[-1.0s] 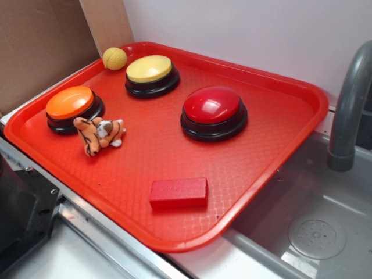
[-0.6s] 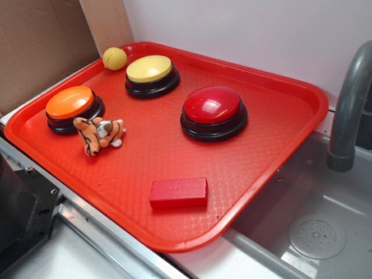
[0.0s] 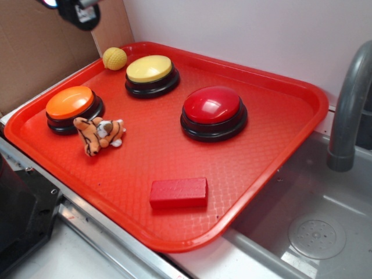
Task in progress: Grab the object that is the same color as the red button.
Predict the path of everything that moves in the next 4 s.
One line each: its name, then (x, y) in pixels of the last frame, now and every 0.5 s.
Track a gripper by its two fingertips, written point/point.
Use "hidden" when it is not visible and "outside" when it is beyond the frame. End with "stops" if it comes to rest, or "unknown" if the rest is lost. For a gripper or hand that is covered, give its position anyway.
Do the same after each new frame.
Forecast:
red rectangular block: (179, 193) (179, 193) (179, 193) (179, 193) (179, 193) (180, 187) (144, 173) hidden hidden
robot's right gripper: (63, 7)/(89, 23) (125, 44)/(143, 78) (161, 121)/(162, 165) (171, 174)/(171, 214) (172, 183)/(176, 217) (175, 195)/(178, 225) (143, 191)/(149, 217) (28, 102)/(38, 113) outside

